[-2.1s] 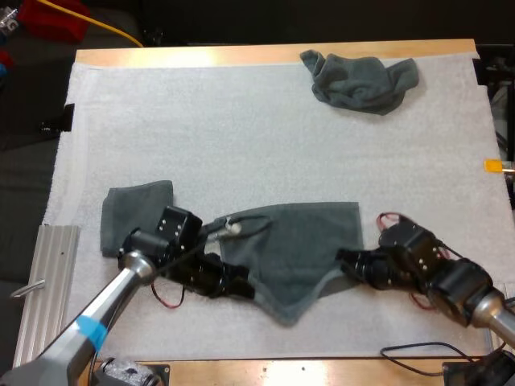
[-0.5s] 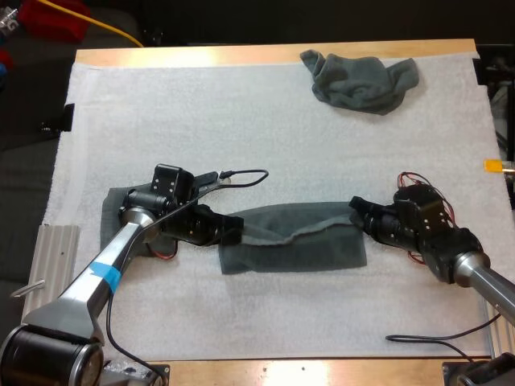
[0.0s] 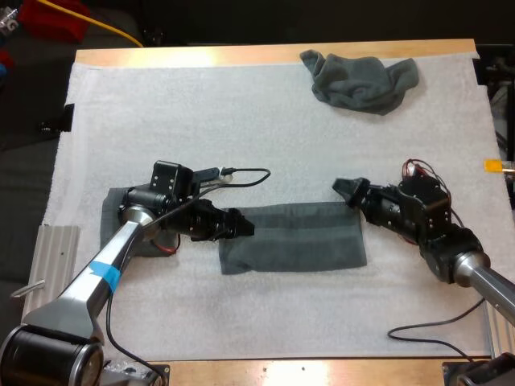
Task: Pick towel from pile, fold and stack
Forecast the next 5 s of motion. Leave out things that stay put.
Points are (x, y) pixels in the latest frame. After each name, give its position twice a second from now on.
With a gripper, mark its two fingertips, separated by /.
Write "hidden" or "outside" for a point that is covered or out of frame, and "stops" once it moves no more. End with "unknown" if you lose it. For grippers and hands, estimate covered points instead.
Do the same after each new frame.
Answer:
robot's left gripper: (233, 230)/(258, 221) (230, 211)/(256, 208) (212, 219)/(241, 223) (196, 245)/(225, 253) (194, 252)/(222, 260) (193, 253)/(222, 260) (193, 254)/(222, 261) (193, 254)/(222, 261) (199, 258)/(226, 266) stops
robot's right gripper: (337, 184)/(360, 189) (337, 181)/(363, 182) (351, 205)/(380, 202) (366, 235)/(397, 228) (379, 230)/(413, 225) (401, 234)/(433, 231) (388, 233)/(410, 230) (380, 232)/(399, 231) (355, 234)/(373, 234) (332, 234)/(349, 235) (340, 236)/(341, 236)

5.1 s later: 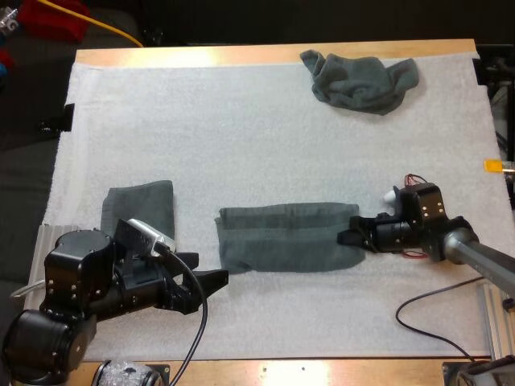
dark gray towel: (291, 238) (321, 241) (353, 241) (380, 239) (370, 240) (355, 241) (346, 241) (343, 240) stops
robot's right gripper: (343, 235)/(344, 235) (375, 239)/(376, 238) (419, 235)/(421, 234) (445, 228)/(447, 227) (412, 233)/(414, 233) (366, 241)/(368, 241) (338, 241)/(340, 240) (327, 240)/(329, 240) (303, 235)/(327, 229) (321, 233)/(347, 223) (338, 231)/(374, 215)

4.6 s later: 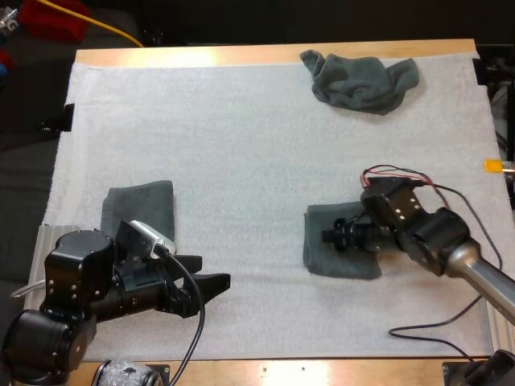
robot's right gripper: (328, 233)/(357, 221) (339, 230)/(376, 213) (342, 232)/(379, 215) (340, 225)/(377, 208) (328, 224)/(363, 208) (325, 229)/(359, 214) (328, 228)/(362, 215) (324, 226)/(357, 213) (341, 222)/(378, 207) (367, 237)/(407, 219) (380, 247)/(420, 229)

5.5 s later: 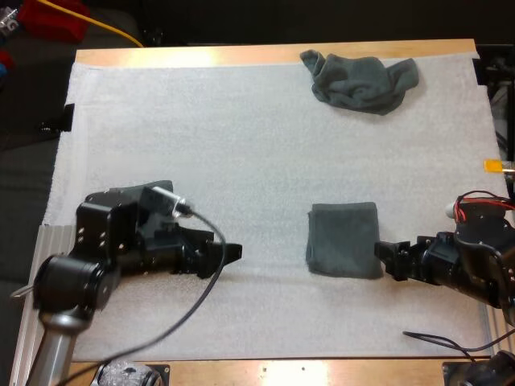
dark gray towel: (344, 240) (344, 240) (344, 240) (344, 240) (344, 240) (344, 240) (344, 240) (348, 240) (351, 241) (339, 230) (315, 216)
robot's left gripper: (218, 238)/(243, 243) (258, 230)/(283, 231) (295, 234)/(323, 231) (301, 239)/(328, 232) (311, 245)/(336, 232) (317, 240)/(340, 224) (324, 249)/(348, 233) (337, 254)/(362, 239) (346, 250)/(348, 249) (347, 238)/(349, 237) (320, 214)/(321, 214)

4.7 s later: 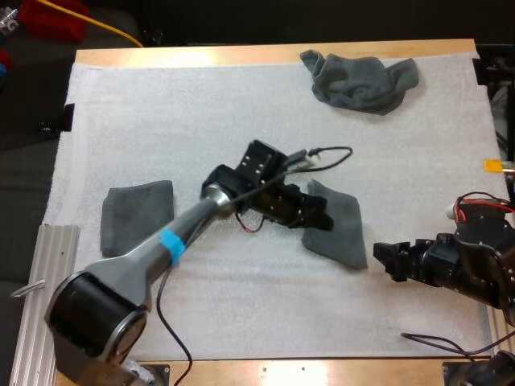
dark gray towel: (335, 225) (302, 210) (244, 204) (202, 197) (185, 194) (182, 195) (168, 199) (154, 203) (149, 211) (143, 216) (137, 220)
robot's left gripper: (338, 225)/(340, 224) (303, 208)/(304, 208) (238, 207)/(240, 207) (200, 193)/(202, 193) (186, 192)/(187, 191) (184, 192)/(186, 191) (157, 190)/(159, 190) (150, 198)/(151, 198) (146, 205)/(148, 204) (125, 211)/(130, 210) (93, 223)/(130, 219)
robot's right gripper: (377, 250)/(416, 233) (377, 250)/(416, 233) (375, 249)/(414, 232) (366, 246)/(403, 228) (366, 247)/(402, 228) (363, 250)/(398, 230) (361, 254)/(394, 233) stops

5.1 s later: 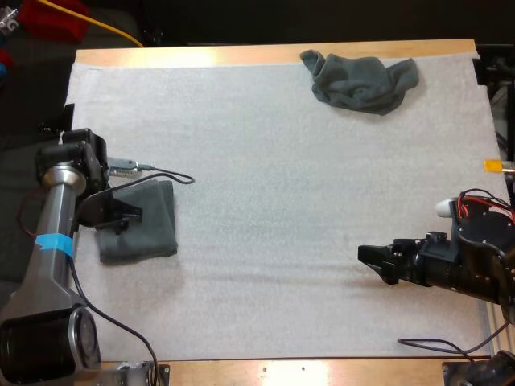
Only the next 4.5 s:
robot's left gripper: (83, 219)/(122, 216) (87, 197)/(126, 190) (107, 202)/(144, 193) (119, 225)/(154, 215) (127, 237)/(160, 227) (128, 236)/(161, 226) (118, 199)/(152, 190) (119, 194)/(153, 184) (130, 209)/(161, 200) (129, 202)/(161, 192)

